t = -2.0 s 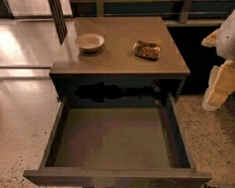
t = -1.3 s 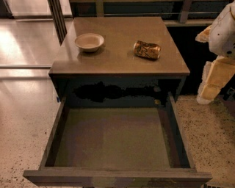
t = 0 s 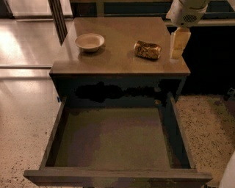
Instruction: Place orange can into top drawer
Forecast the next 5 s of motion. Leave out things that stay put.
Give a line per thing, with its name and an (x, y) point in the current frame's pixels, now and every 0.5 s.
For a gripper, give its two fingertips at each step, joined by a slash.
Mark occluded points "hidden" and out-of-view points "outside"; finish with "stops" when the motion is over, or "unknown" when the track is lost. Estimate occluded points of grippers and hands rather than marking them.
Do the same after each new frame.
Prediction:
robot gripper: (174, 60)/(167, 17) (172, 61)/(166, 18) (164, 63)/(158, 22) (154, 64)/(150, 27) (151, 63)/(147, 27) (146, 63)/(142, 30) (147, 63)/(145, 32) (149, 66)/(149, 37) (149, 65)/(149, 41) (149, 64)/(149, 46) (148, 64)/(149, 47)

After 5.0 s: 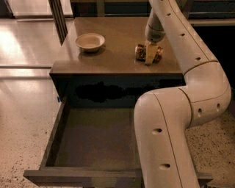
orange can: (149, 54) (151, 49) (152, 46) (152, 44) (152, 42) (152, 51) (154, 68) (147, 94) (143, 107) (140, 122) (138, 133)
robot gripper: (148, 64)/(149, 47) (150, 58)/(151, 42) (150, 56)/(151, 40) (150, 55)/(150, 38) (149, 54)/(149, 36) (148, 64)/(149, 44) (147, 82)/(149, 60) (142, 106)/(143, 85) (139, 119)/(140, 100) (136, 133)/(138, 115) (134, 144)/(136, 126)

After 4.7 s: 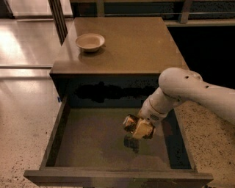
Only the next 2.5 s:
orange can: (139, 127) (137, 136) (137, 140) (137, 138) stops
robot gripper: (135, 138)/(137, 120) (133, 147)/(135, 129) (133, 149)/(135, 132) (133, 148)/(135, 131) (133, 152)/(136, 127) (134, 156)/(137, 124)

